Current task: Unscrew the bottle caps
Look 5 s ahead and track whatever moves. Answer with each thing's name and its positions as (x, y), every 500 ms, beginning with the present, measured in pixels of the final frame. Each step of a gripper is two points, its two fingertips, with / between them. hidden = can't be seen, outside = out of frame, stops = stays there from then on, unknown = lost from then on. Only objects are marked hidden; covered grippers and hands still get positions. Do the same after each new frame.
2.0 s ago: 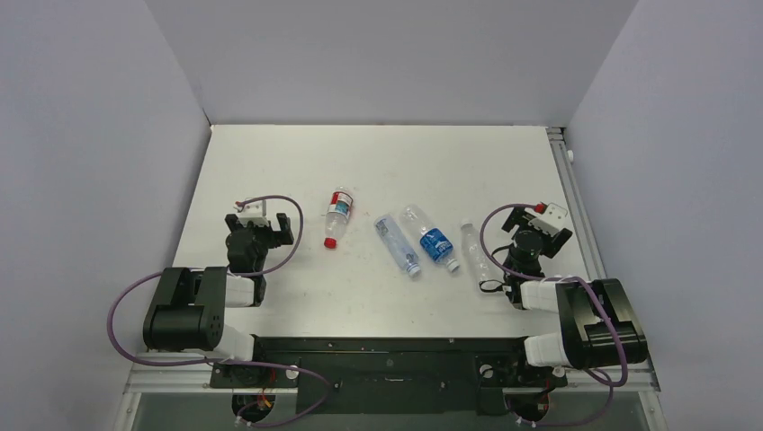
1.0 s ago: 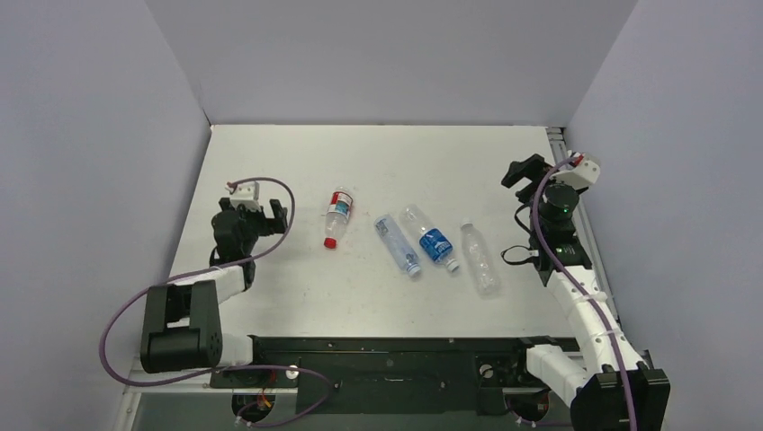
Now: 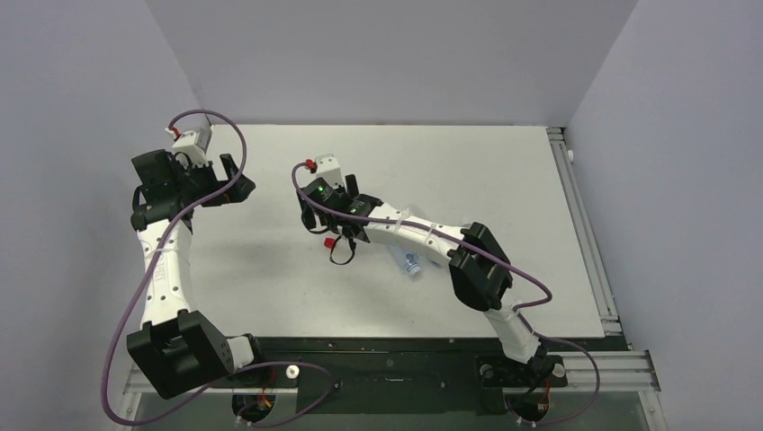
clear bottle with red label: (339, 217) (339, 217) (340, 218) (345, 222) (335, 196) (325, 228) (314, 236) (309, 233) (307, 229) (312, 224) (318, 222)
red bottle cap: (330, 243) (330, 243) (338, 245) (355, 247) (359, 228) (360, 251) (351, 260) (346, 250) (341, 223) hidden hidden
robot's left gripper: (222, 183)/(253, 182) (223, 185)/(254, 186) (233, 186)/(263, 188) (258, 191)/(286, 204) (272, 191)/(297, 228) (311, 208)/(319, 248) (323, 219)/(322, 256) (318, 225)/(319, 240) (314, 220)/(321, 235) (320, 212)/(330, 223) (322, 210)/(331, 221)
robot's right gripper: (313, 212)/(343, 205) (319, 213)/(348, 207) (327, 225)/(350, 220) (340, 227)/(354, 223) (327, 212)/(339, 208) (322, 244)/(332, 239) (311, 257)/(322, 252) (303, 253)/(323, 242) (335, 189)/(366, 178) (322, 187)/(349, 179) (316, 179)/(335, 175)

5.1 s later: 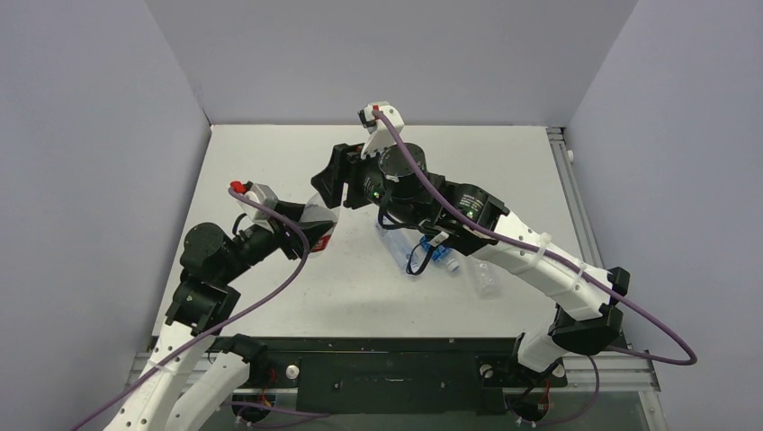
clear bottle with red label: (320, 221) (318, 219) (320, 219) (324, 242) (328, 231) (316, 215) (319, 218) (326, 234) (326, 239) (313, 216) (311, 216)
red bottle cap: hidden hidden hidden (329, 195) (331, 194) hidden hidden hidden (333, 200) (318, 182) hidden
robot's left gripper: (323, 210)/(332, 220) (322, 206)/(331, 215) (324, 206)/(332, 215) (337, 231)/(337, 245) (337, 218)/(341, 231) (319, 199)/(329, 210) (319, 198)/(329, 208) (343, 235)/(343, 250) (339, 226)/(342, 240) (314, 198)/(325, 209) (313, 199)/(323, 209)
robot's right gripper: (313, 180)/(333, 176) (312, 177)/(330, 174) (313, 176)/(323, 174) (312, 205)/(315, 196) (320, 181)/(351, 160) (308, 169)/(337, 162) (310, 168)/(320, 166) (322, 210)/(326, 201) (319, 196)/(344, 173) (299, 176)/(331, 167) (300, 172)/(317, 168)

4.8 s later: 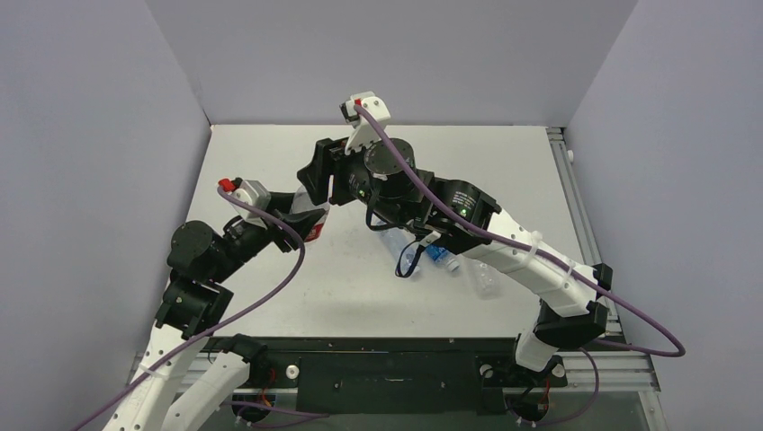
clear bottle with red label: (310, 213) (315, 225) (320, 238) (325, 249) (323, 243) (298, 206) (286, 197) (297, 206) (308, 215) (315, 227) (322, 223)
red bottle cap: hidden hidden hidden (343, 192) (389, 151) hidden hidden hidden (341, 289) stops
robot's left gripper: (313, 197)/(323, 208) (313, 199)/(324, 209) (331, 219)/(336, 232) (337, 238)/(338, 254) (336, 245)/(338, 261) (297, 194)/(308, 204) (281, 185)/(294, 191) (285, 184)/(297, 191) (312, 208)/(321, 219) (323, 223)/(330, 236) (320, 218)/(338, 255)
robot's right gripper: (299, 174)/(320, 168) (305, 170)/(315, 168) (313, 193)/(319, 186) (315, 209)/(317, 199) (374, 164)/(380, 159) (342, 260)/(349, 257) (333, 272)/(340, 269) (326, 284)/(351, 271) (356, 180)/(381, 166) (311, 217)/(329, 196) (319, 208)/(326, 201)

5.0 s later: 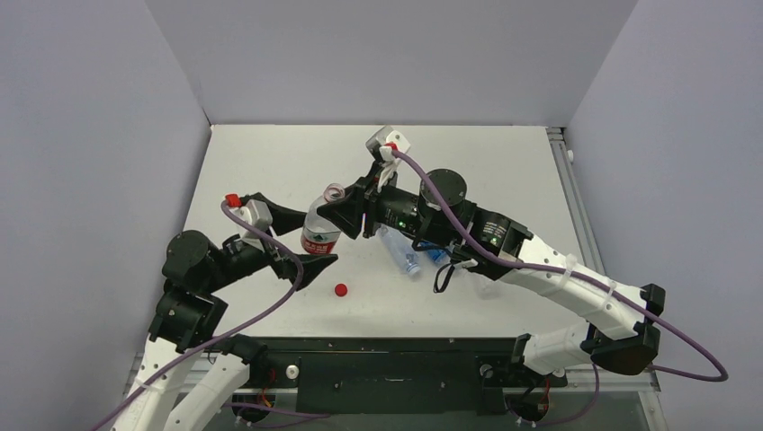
clear bottle with red label: (323, 221) (333, 193) (316, 194) stops
slim pale blue bottle: (397, 245) (397, 245) (397, 245) (397, 245) (397, 245) (397, 245) (397, 245) (397, 245) (392, 245) (380, 236) (346, 220)
white bottle cap: (415, 273) (415, 273) (415, 273) (415, 273) (415, 273) (415, 273) (415, 273) (415, 273) hidden hidden (379, 259)
robot's left gripper: (319, 220)/(337, 256) (265, 207)/(301, 233) (256, 216)/(294, 237) (256, 211)/(294, 233) (252, 209)/(291, 231) (250, 208)/(289, 231) (250, 200)/(289, 225) (281, 210)/(312, 241) (290, 217)/(316, 252) (288, 223)/(311, 264) (290, 243)/(301, 275)
robot's right gripper: (320, 206)/(327, 199) (320, 175)/(329, 171) (301, 177)/(310, 174) (305, 175)/(313, 173) (301, 186)/(316, 182) (296, 192)/(323, 183) (324, 188)/(354, 179) (386, 245)/(415, 241) (386, 258)/(409, 254) (371, 253)/(386, 249) (335, 240)/(347, 230)

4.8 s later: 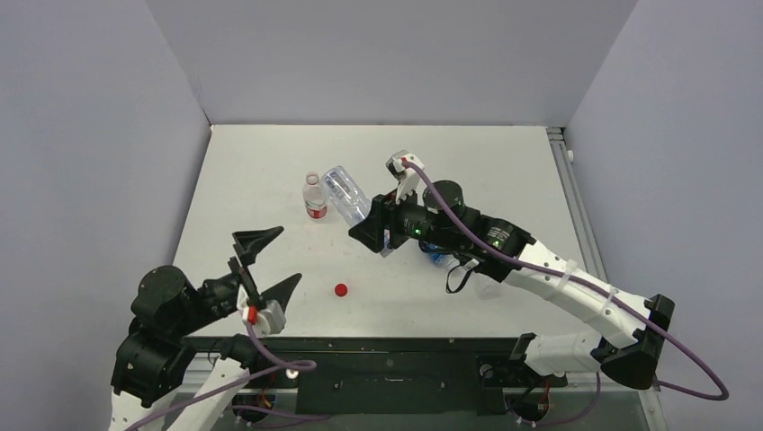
slim pale blue bottle: (356, 208) (328, 238) (301, 254) (292, 243) (286, 233) (284, 225) (282, 225) (280, 224) (283, 236) (287, 248) (286, 225)
white bottle cap: (386, 251) (369, 272) (346, 282) (338, 258) (333, 242) hidden hidden hidden hidden (294, 202) (293, 180)
robot's left gripper: (286, 232)/(302, 273) (299, 246)/(305, 263) (298, 241)/(304, 253) (298, 236)/(301, 243) (282, 214)/(293, 230) (289, 219)/(303, 235) (291, 218)/(305, 234) (292, 215)/(306, 231) (294, 215)/(307, 231) (305, 238)/(311, 260) (301, 216)/(311, 234)
robot's right gripper: (350, 232)/(363, 224) (319, 270)/(331, 259) (303, 280)/(316, 268) (289, 279)/(310, 261) (299, 218)/(330, 200) (280, 191)/(311, 175) (279, 185)/(299, 177) (273, 185)/(288, 180) (275, 184)/(286, 179) (266, 215)/(269, 204) (275, 200)/(305, 172)

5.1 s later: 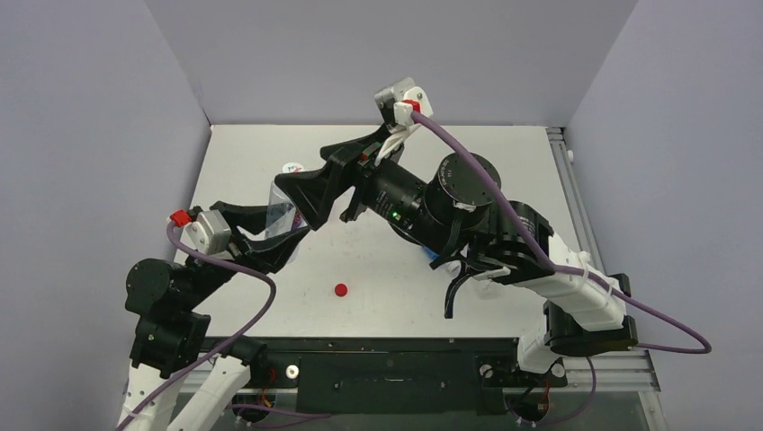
slim pale blue bottle: (285, 215) (278, 217) (279, 217) (283, 223) (293, 245) (295, 236) (289, 221) (290, 226) (297, 232) (298, 235) (299, 238)
white bottle cap: (292, 170) (289, 175) hidden hidden (303, 202) (310, 202) hidden hidden hidden hidden hidden
robot's left gripper: (296, 208)/(308, 225) (290, 208)/(303, 224) (292, 208)/(305, 225) (296, 212)/(309, 228) (309, 245)/(313, 267) (311, 226)/(319, 244) (301, 212)/(313, 228) (300, 213)/(312, 230) (324, 240)/(328, 258) (330, 253)/(330, 270) (317, 245)/(321, 265)
robot's right gripper: (278, 175)/(315, 153) (272, 179)/(295, 169) (270, 177)/(288, 169) (276, 183)/(287, 177) (287, 226)/(288, 215) (286, 217)/(312, 187) (278, 181)/(311, 166) (284, 183)/(294, 178) (305, 203)/(310, 196) (346, 187)/(348, 178) (363, 223)/(370, 220)

